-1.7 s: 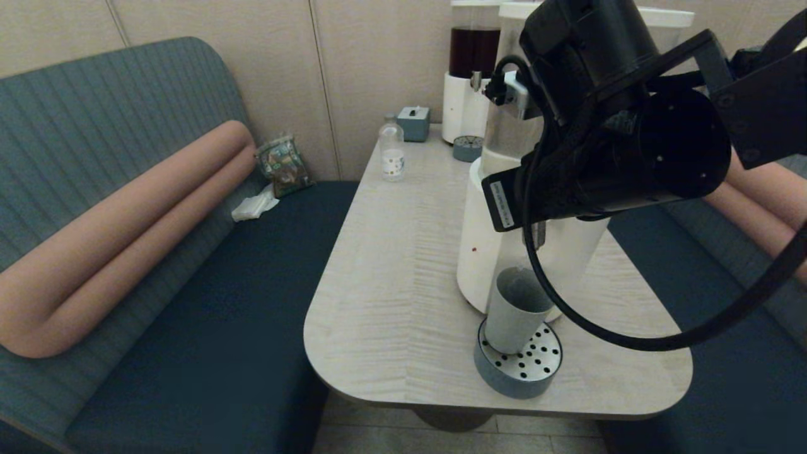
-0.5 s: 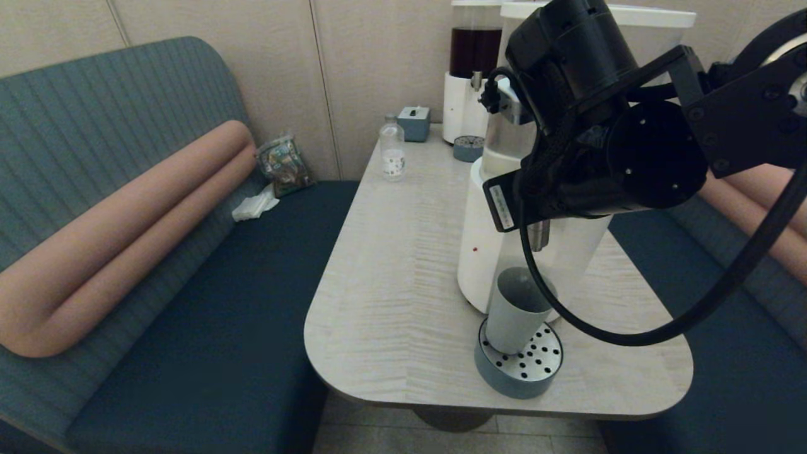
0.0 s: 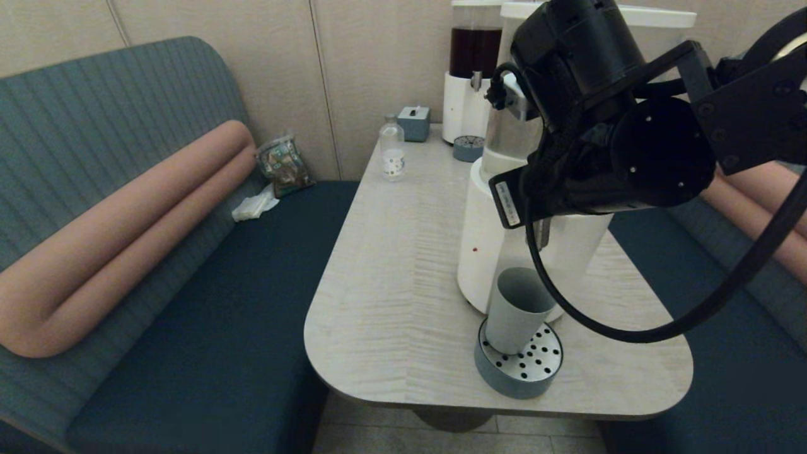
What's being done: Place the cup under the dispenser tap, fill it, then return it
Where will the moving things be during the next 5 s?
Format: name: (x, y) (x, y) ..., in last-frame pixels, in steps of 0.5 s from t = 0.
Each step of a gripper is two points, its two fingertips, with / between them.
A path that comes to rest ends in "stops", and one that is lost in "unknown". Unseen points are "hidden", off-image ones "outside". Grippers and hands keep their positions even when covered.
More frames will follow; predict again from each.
robot's right gripper: (524, 186)/(526, 185) (529, 185)/(530, 185) (524, 173)/(526, 173) (551, 142)/(553, 142) outside outside outside outside outside outside outside

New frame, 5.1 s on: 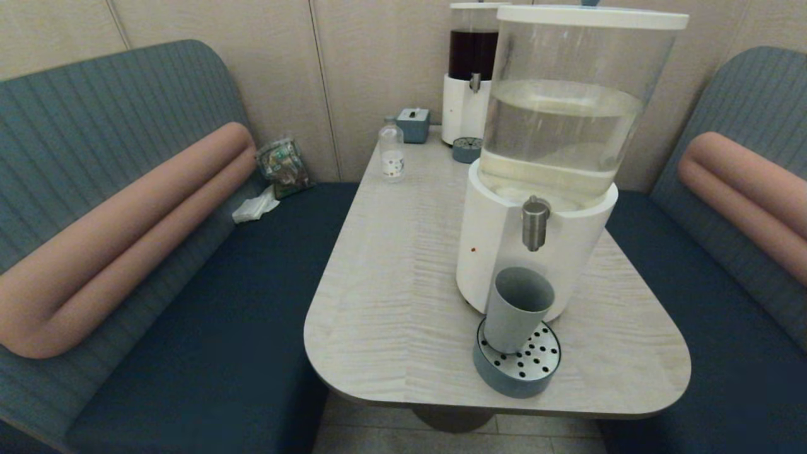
robot's left gripper: outside (124, 261)/(142, 272) (231, 245)/(263, 288) (309, 258)/(337, 311) (406, 285)/(434, 348) (443, 285)/(477, 348) (469, 287)/(509, 349) (487, 285)/(529, 346) (496, 279)/(540, 336) (507, 273)/(554, 329) (518, 280)/(548, 315)

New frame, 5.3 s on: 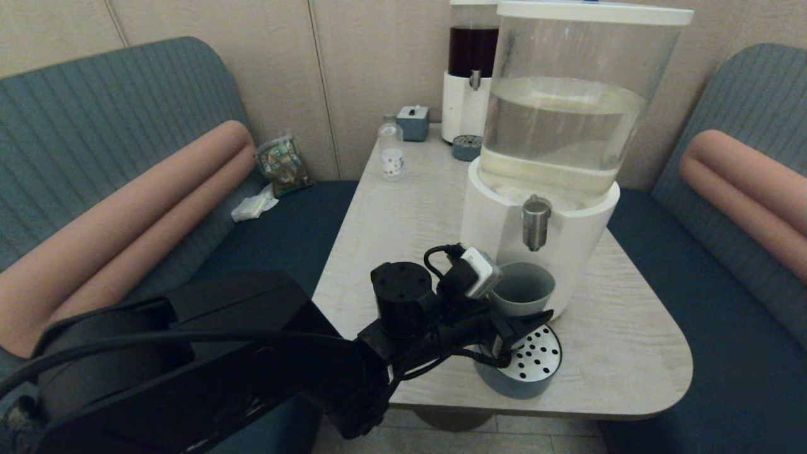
grey plastic cup: (517, 305) (492, 301) (415, 258) (363, 235) (354, 240) stops
robot's left gripper: (516, 275)/(546, 308) (490, 274)/(522, 304) (409, 230)/(438, 248) (359, 215)/(385, 226) (349, 225)/(373, 234) (348, 228)/(372, 237) (346, 229)/(375, 239) (340, 216)/(377, 228) (326, 223)/(368, 237) (276, 194)/(310, 204) (73, 156)/(75, 156)

